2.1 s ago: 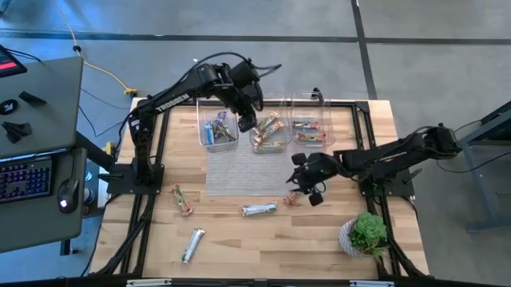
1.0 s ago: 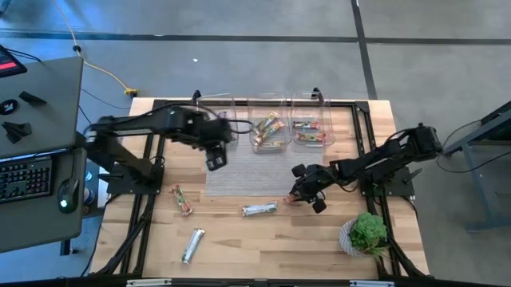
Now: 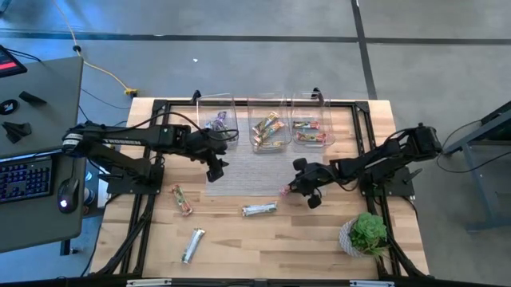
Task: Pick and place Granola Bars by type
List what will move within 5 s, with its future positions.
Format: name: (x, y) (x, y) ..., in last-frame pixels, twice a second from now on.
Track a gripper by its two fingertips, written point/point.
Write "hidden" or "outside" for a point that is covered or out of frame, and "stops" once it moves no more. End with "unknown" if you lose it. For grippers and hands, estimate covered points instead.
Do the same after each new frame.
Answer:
red granola bar: (291, 187) (299, 150) (306, 124) (306, 122) (304, 123) stops
robot's left gripper: (226, 154)/(229, 164) (226, 154)/(229, 164) (228, 149)/(232, 159) (229, 149)/(233, 159) (229, 149)/(233, 159) (222, 153)/(226, 163) (200, 174)/(209, 179) (177, 194)/(189, 195) (180, 206)/(192, 208) (177, 202)/(188, 203) (176, 201)/(186, 200)
robot's right gripper: (290, 191)/(289, 187) (284, 173)/(283, 170) (305, 124)/(307, 122) (307, 120)/(309, 119) (304, 116)/(309, 112) (299, 132)/(299, 127) (299, 155)/(297, 149) stops

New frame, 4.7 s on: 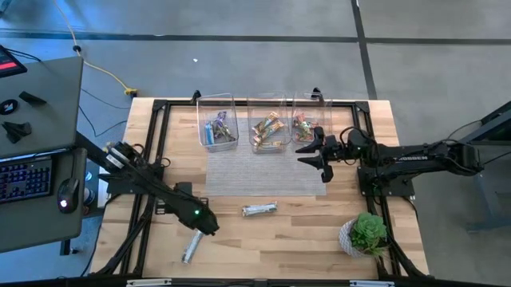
robot's left gripper: (173, 203)/(184, 203) (175, 203)/(186, 201) (183, 198)/(192, 197) (213, 187)/(217, 187) (244, 170)/(248, 172) (278, 176)/(280, 180) (280, 175)/(281, 178) (286, 180)/(286, 183) (286, 180)/(286, 183) (286, 179)/(286, 183) (288, 168)/(290, 174)
robot's right gripper: (297, 158)/(296, 152) (298, 156)/(297, 150) (297, 151)/(297, 145) (297, 151)/(297, 145) (295, 160)/(295, 154) (291, 168)/(290, 161) (291, 173)/(290, 166) (294, 182)/(292, 175) (294, 182)/(293, 178) (294, 183)/(293, 180) (291, 163)/(291, 160)

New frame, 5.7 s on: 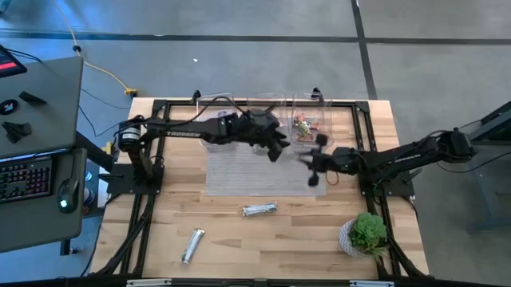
red and green granola bar: (295, 157) (314, 116) (307, 122) (311, 120) stops
silver granola bar: (259, 209) (259, 209) (259, 209) (259, 209) (259, 209) (259, 209) (256, 210) (254, 210) (254, 209) (255, 207) (280, 174)
robot's left gripper: (287, 139)/(290, 145) (285, 132)/(288, 139) (283, 134)/(286, 142) (279, 142)/(281, 149) (245, 143)/(248, 150) (214, 134)/(220, 141) (216, 145)/(222, 152) (217, 151)/(222, 158) stops
robot's right gripper: (293, 158)/(294, 156) (317, 121)/(319, 120) (311, 123)/(312, 122) (309, 124)/(312, 120) (286, 143)/(287, 137) (280, 197)/(279, 191) (263, 218)/(260, 212) (260, 217)/(256, 207) (264, 212)/(261, 201) (264, 210)/(262, 203) (275, 185)/(274, 179)

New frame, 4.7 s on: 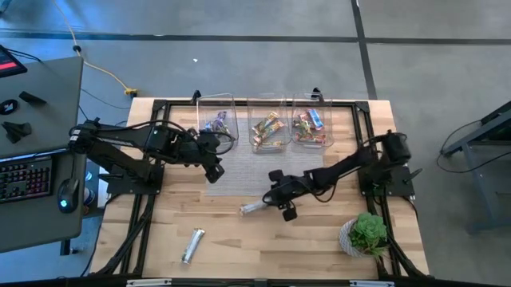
silver granola bar: (256, 206) (301, 145) (302, 124) (280, 122) (268, 119) (267, 124) (267, 127) (267, 130) (267, 134) stops
robot's right gripper: (266, 206)/(264, 200) (301, 151)/(303, 144) (312, 135)/(316, 131) (288, 131)/(291, 127) (276, 128)/(279, 123) (271, 129)/(274, 124) stops

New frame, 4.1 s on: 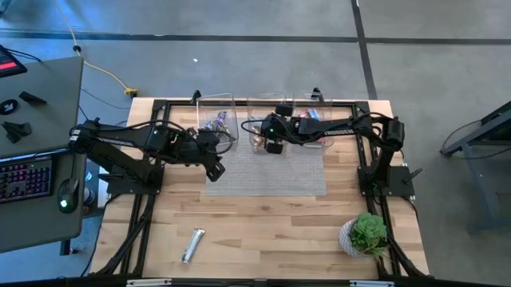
robot's left gripper: (217, 150)/(222, 158) (217, 161)/(222, 168) (217, 161)/(222, 168) (217, 161)/(222, 168) (217, 161)/(222, 168) (219, 156)/(224, 163) (213, 196)/(216, 203) (198, 230)/(204, 236) (199, 240)/(205, 246) (188, 239)/(195, 245) (189, 241)/(196, 247)
robot's right gripper: (270, 128)/(271, 123) (270, 128)/(271, 123) (268, 129)/(270, 124) (269, 130)/(272, 121) (252, 154)/(251, 144) (249, 191)/(246, 181) (248, 190)/(246, 180) stops

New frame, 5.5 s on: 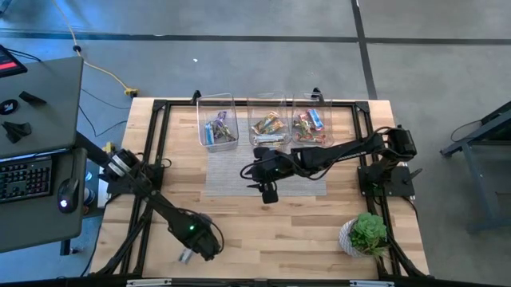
silver granola bar: (192, 248) (220, 199) hidden (263, 111) stops
robot's left gripper: (194, 239)/(198, 242) (218, 202)/(221, 205) (264, 123)/(266, 127) (263, 105)/(266, 108) (263, 88)/(268, 94) (214, 86)/(219, 93) (194, 125)/(198, 133) (195, 146)/(196, 154) (205, 154)/(205, 162) stops
robot's right gripper: (248, 186)/(246, 176) (268, 177)/(268, 169) (291, 165)/(292, 157) (292, 165)/(294, 156) (299, 143)/(302, 135) (330, 129)/(335, 122) (327, 149)/(328, 141) (326, 155)/(327, 147) (320, 155)/(323, 148) stops

